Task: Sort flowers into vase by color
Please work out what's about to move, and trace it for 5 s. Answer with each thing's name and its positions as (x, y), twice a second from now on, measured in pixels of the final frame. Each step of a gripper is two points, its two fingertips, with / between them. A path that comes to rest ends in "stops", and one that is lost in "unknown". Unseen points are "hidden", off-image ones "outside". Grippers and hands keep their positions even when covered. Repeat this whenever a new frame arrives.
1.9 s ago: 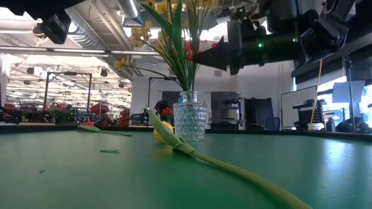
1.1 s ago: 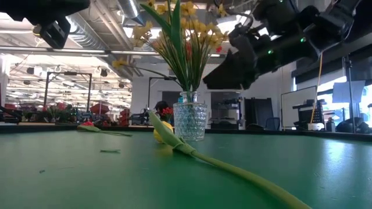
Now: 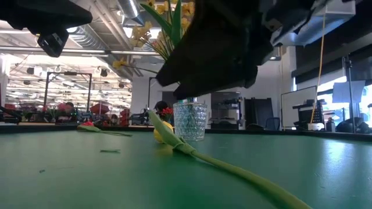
yellow tulip: (206, 158) (206, 158) (208, 158) (220, 145) (299, 38) hidden hidden (183, 29) (182, 39) (179, 46) (183, 50)
robot's left gripper: (91, 16)/(90, 15) (90, 17)/(90, 16) (90, 21)/(89, 20) (90, 22)/(89, 22) (90, 23)/(89, 22) (90, 23)/(90, 22) (90, 23)/(89, 22) (90, 23)/(89, 23) (89, 26)/(89, 25) stops
robot's right gripper: (166, 80)/(181, 95) (184, 120)/(203, 128) (191, 156)/(208, 157) (237, 148)/(237, 148) (231, 2)/(231, 2) outside outside outside (178, 20)/(178, 20) (179, 41)/(179, 41) (193, 34)/(197, 36)

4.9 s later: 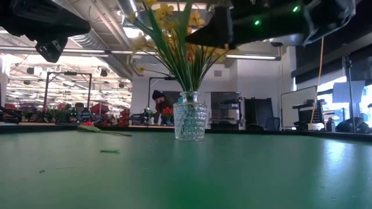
yellow tulip: (184, 49) (178, 50) (172, 52) (169, 52) stops
robot's left gripper: (89, 27)/(89, 26) (102, 38)/(102, 37) (103, 110)/(103, 110) (105, 118)/(105, 118) (95, 97)/(102, 96) (87, 114)/(101, 112) (94, 128)/(107, 124) (86, 132)/(96, 130) (98, 126)/(99, 126) (127, 43)/(127, 43) outside
robot's right gripper: (187, 39)/(191, 41) outside outside outside outside outside outside/(250, 1) (250, 3)/(251, 5) (250, 5)/(251, 7) outside outside

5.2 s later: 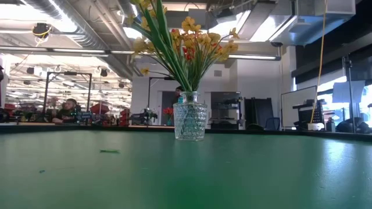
red tulip: hidden hidden hidden hidden hidden (223, 10) (215, 23) (205, 33) (202, 37) (199, 40) (196, 44)
robot's left gripper: outside outside outside outside outside (149, 24)/(151, 20) (144, 65)/(146, 61) (155, 85)/(157, 82) (158, 86)/(160, 83) (159, 83)/(162, 80) (161, 82)/(163, 79)
robot's right gripper: outside outside outside outside outside (223, 23)/(223, 23) (213, 39)/(213, 39) (199, 49)/(199, 49) (197, 55)/(197, 55) (195, 53)/(195, 53) (193, 61)/(193, 61)

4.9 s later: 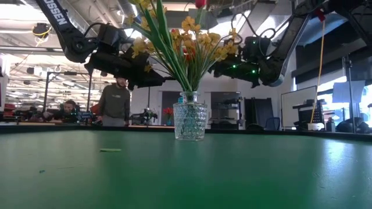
red tulip: (197, 42) (192, 53) (188, 62) (188, 65) (189, 66) (189, 67) (193, 64) (191, 64) (187, 65) stops
robot's left gripper: (161, 82)/(163, 79) (161, 82)/(163, 79) (161, 82)/(163, 80) (159, 87)/(162, 84) (157, 91)/(160, 88) (156, 94)/(159, 92) (151, 100)/(154, 98) (151, 101)/(154, 98) (151, 101)/(154, 99) stops
robot's right gripper: (193, 58)/(193, 58) (190, 74)/(190, 74) (189, 84)/(189, 84) (189, 89)/(189, 89) (189, 87)/(189, 92) (192, 86)/(192, 92) (196, 87)/(197, 93) (195, 85)/(195, 91) (192, 85)/(193, 90) (194, 80)/(196, 86) (197, 85)/(199, 91)

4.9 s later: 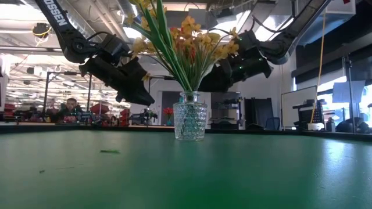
robot's left gripper: (150, 103)/(153, 101) (149, 105)/(152, 103) (146, 93)/(148, 91) (134, 62)/(134, 62) (118, 32)/(118, 32) (102, 26)/(102, 26) (86, 17)/(86, 17) (84, 28)/(84, 28) (86, 38)/(86, 38) (96, 50)/(96, 50) (98, 52)/(98, 52)
robot's right gripper: (196, 84)/(198, 89) (208, 85)/(210, 90) (220, 85)/(224, 89) (234, 68)/(236, 72) (247, 47)/(247, 48) (276, 34)/(276, 34) (283, 40)/(283, 40) (291, 51)/(291, 51) (289, 59)/(289, 59) stops

